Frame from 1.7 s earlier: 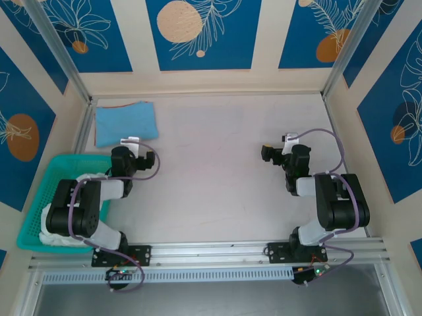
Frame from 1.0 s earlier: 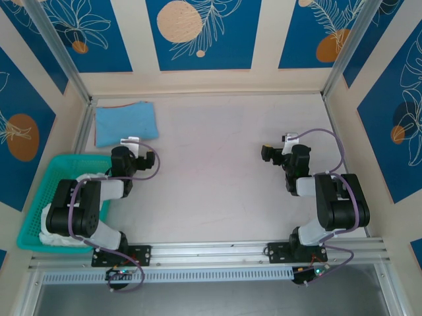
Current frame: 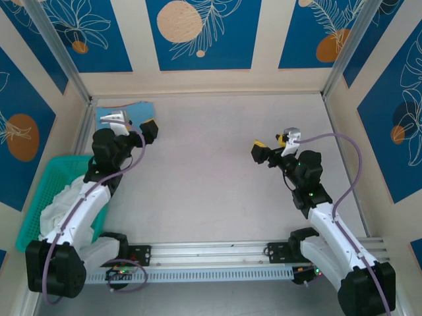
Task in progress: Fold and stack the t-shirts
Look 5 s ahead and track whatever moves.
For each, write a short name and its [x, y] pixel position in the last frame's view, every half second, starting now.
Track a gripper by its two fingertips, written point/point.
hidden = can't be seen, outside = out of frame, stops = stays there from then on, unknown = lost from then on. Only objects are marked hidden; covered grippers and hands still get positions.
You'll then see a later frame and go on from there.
white t-shirt with robot arm print: [71, 214] [71, 214] [71, 215] [71, 215] [71, 214] [71, 213] [79, 190] [133, 141] [168, 146] [196, 165] [196, 165]
robot's left gripper: [131, 122]/[153, 120] [142, 133]/[161, 122] [145, 144]/[163, 133] [97, 165]/[117, 146] [86, 212]/[93, 189] [91, 194]/[91, 194] [84, 155]/[84, 155] [147, 81]/[147, 81] [212, 128]/[235, 130] [174, 169]/[195, 170] [142, 191]/[163, 185]
robot's right gripper: [256, 141]/[277, 136] [255, 151]/[271, 158] [231, 155]/[247, 159] [227, 157]/[243, 160] [222, 161]/[237, 162] [216, 164]/[232, 164] [216, 164]/[232, 164] [224, 160]/[240, 161] [261, 151]/[276, 160] [267, 158]/[276, 165] [264, 160]/[273, 167]

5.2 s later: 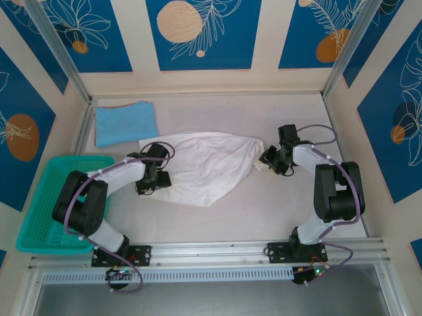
white t-shirt with robot arm print: [196, 165] [196, 165] [199, 162] [202, 158] [208, 157] [217, 157] [220, 161] [220, 161] [220, 161] [220, 160] [214, 158]
robot's left gripper: [147, 190]/[164, 185] [152, 186]/[152, 186] [141, 148]/[141, 148] [109, 121]/[109, 121] [101, 110]/[101, 110] [123, 116]/[123, 116] [154, 95]/[154, 95] [164, 131]/[185, 122] [172, 185]/[188, 182] [173, 185]/[177, 185] [173, 185]/[173, 185]
robot's right gripper: [263, 161]/[270, 167] [265, 164]/[266, 164] [273, 145]/[273, 146] [304, 120]/[304, 120] [312, 121]/[313, 121] [312, 133]/[313, 134] [295, 123]/[296, 123] [279, 139]/[293, 150] [236, 204]/[246, 206] [237, 202]/[240, 202] [235, 186]/[236, 186]

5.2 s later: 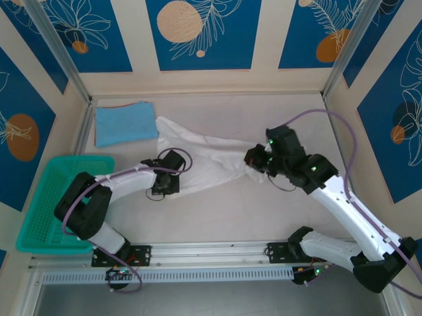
white t-shirt with robot arm print: [210, 157] [223, 151] [225, 150] [224, 150] [224, 150] [224, 150] [225, 149] stops
robot's left gripper: [169, 189]/[169, 189] [161, 193]/[161, 193] [153, 190]/[166, 188] [151, 194]/[165, 189] [150, 204]/[161, 199] [155, 202]/[155, 202] [154, 191]/[154, 191] stops
robot's right gripper: [246, 158]/[247, 158] [267, 77]/[270, 80] [275, 102]/[293, 115] [270, 184]/[279, 192] [269, 182]/[277, 189] [272, 182]/[272, 182] [243, 194]/[250, 198] [283, 189]/[287, 194] [281, 193]/[285, 198] [280, 190]/[285, 195] [282, 193]/[283, 195]

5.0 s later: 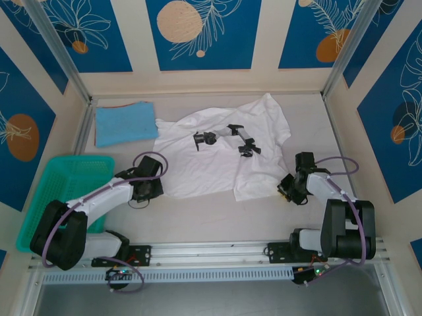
white t-shirt with robot arm print: [226, 152] [226, 152] [226, 152] [226, 152] [226, 152] [226, 151] [227, 150] [229, 144] [218, 99] [214, 141] [210, 176]
robot's left gripper: [154, 192]/[154, 192] [154, 192]/[154, 192] [154, 192]/[154, 192] [154, 192]/[154, 192] [154, 192]/[154, 192] [154, 192]/[154, 192] [155, 175]/[155, 175] [160, 165]/[160, 165] [168, 56]/[168, 56] [147, 161]/[147, 161] [131, 187]/[132, 187]
robot's right gripper: [282, 193]/[283, 195] [279, 188]/[283, 193] [281, 184]/[285, 189] [279, 189]/[284, 194] [281, 193]/[283, 194] [282, 187]/[283, 187] [285, 173]/[286, 174] [282, 162]/[282, 163] [287, 64]/[288, 64] [284, 159]/[285, 159] [276, 194]/[276, 194]

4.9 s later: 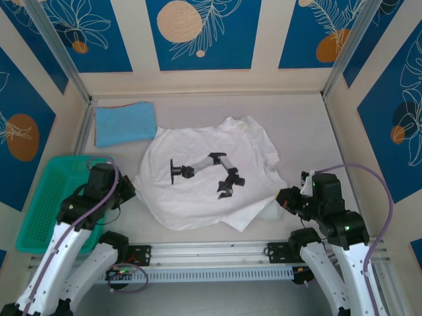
white t-shirt with robot arm print: [210, 174] [209, 180] [209, 182] [211, 181] [217, 178] [223, 175] [226, 173] [225, 172] [225, 171] [223, 172] [222, 172]
robot's left gripper: [130, 187]/[130, 187] [123, 190]/[136, 182] [161, 166]/[169, 163] [173, 158]/[179, 156] [187, 152]/[194, 149] [174, 141]/[184, 137] [175, 133]/[185, 130] [172, 132]/[182, 130] [171, 133]/[181, 131] [165, 139]/[174, 135] [166, 137]/[176, 133]
robot's right gripper: [277, 195]/[277, 195] [269, 189]/[278, 195] [245, 148]/[249, 149] [245, 143]/[248, 145] [272, 140]/[276, 144] [277, 123]/[285, 131] [268, 125]/[278, 133] [270, 129]/[271, 129] [263, 107]/[263, 108] [262, 102]/[271, 107] [259, 109]/[264, 112]

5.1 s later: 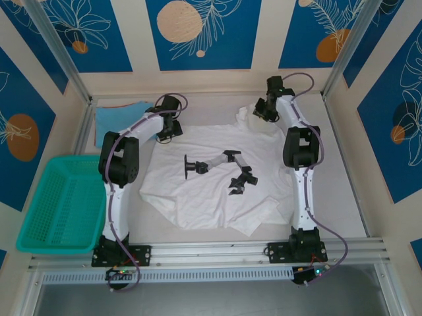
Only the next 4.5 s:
white t-shirt with robot arm print: [222, 172] [223, 171] [224, 171] [224, 171] [226, 168] [229, 167] stops
robot's left gripper: [167, 137]/[177, 133] [166, 138]/[176, 134] [171, 131]/[180, 128] [172, 128]/[179, 126] [170, 126]/[179, 124] [168, 120]/[182, 116] [157, 138]/[170, 134] [167, 144]/[172, 143] [184, 141]/[197, 146] [161, 124]/[176, 121]
robot's right gripper: [257, 114]/[261, 116] [273, 116]/[276, 119] [269, 114]/[272, 117] [259, 115]/[259, 115] [272, 115]/[272, 116] [279, 105]/[283, 112] [259, 122]/[266, 129] [264, 155]/[271, 162] stops

